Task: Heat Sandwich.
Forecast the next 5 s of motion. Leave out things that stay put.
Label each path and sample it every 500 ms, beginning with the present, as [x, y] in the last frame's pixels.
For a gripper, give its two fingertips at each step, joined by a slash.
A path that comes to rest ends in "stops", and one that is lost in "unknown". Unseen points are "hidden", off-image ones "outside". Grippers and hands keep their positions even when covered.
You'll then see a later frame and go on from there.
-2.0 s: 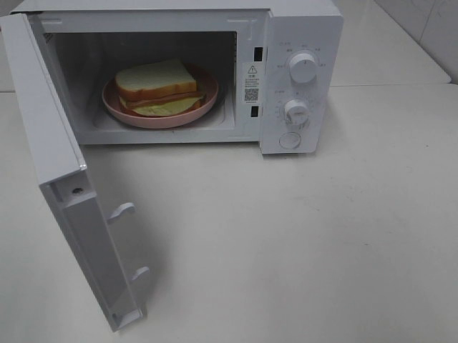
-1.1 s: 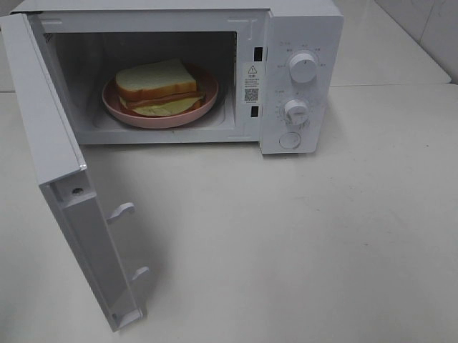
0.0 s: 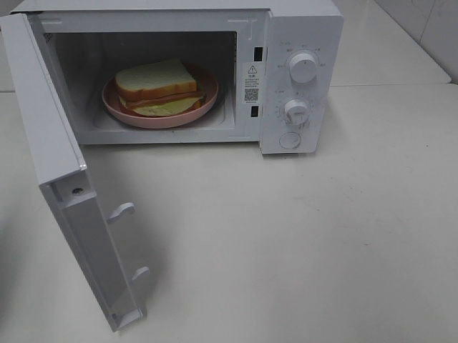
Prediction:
white microwave door: [66, 159] [66, 159] [66, 159] [93, 144] [137, 114] [148, 91] [148, 89] stops
left gripper: outside outside outside [48, 106]/[51, 113] [108, 93]/[111, 100] [160, 84]/[165, 90] [183, 75]/[188, 80] [206, 66]/[211, 70] [187, 66]/[193, 70] [199, 119]/[204, 125] [198, 174]/[201, 183]

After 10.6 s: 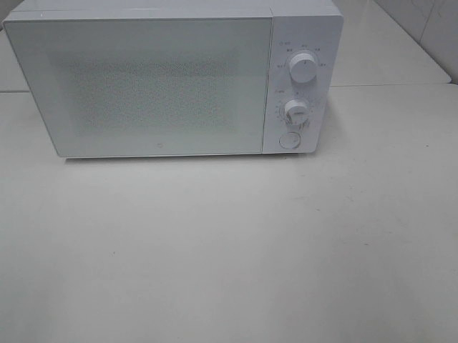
right gripper: outside outside outside [429, 102]/[432, 89] [404, 104]/[407, 91] [379, 106]/[383, 94] [344, 129]/[349, 118] [313, 127]/[318, 119] [292, 117]/[307, 113] [274, 110]/[302, 109] [269, 114]/[318, 113]

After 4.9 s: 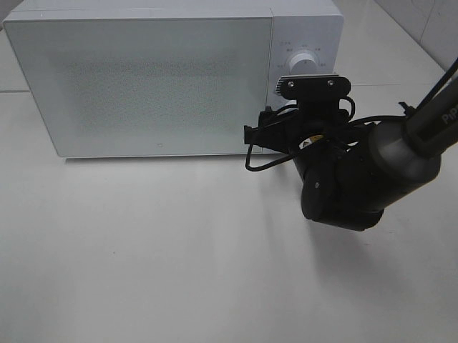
right gripper: [268, 114]/[319, 113] [276, 113]/[314, 113] [284, 113]/[308, 112] [285, 111]/[308, 114] [288, 104]/[305, 120] [294, 102]/[300, 123] [299, 100]/[294, 124] [298, 99]/[294, 125] [293, 94]/[290, 136] [288, 89]/[286, 147] [280, 89]/[280, 148]

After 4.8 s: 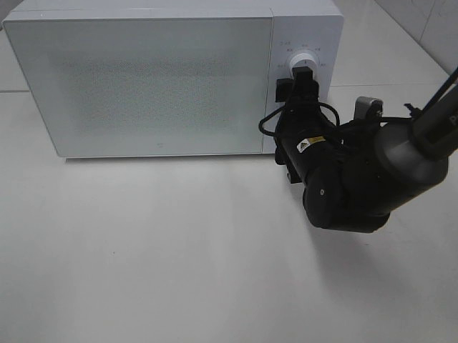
right gripper: [283, 86]/[282, 154] [275, 93]/[277, 137] [278, 119]/[276, 133] [300, 177]/[295, 169] [350, 230]/[342, 210] [402, 266]/[391, 242] outside outside outside outside outside

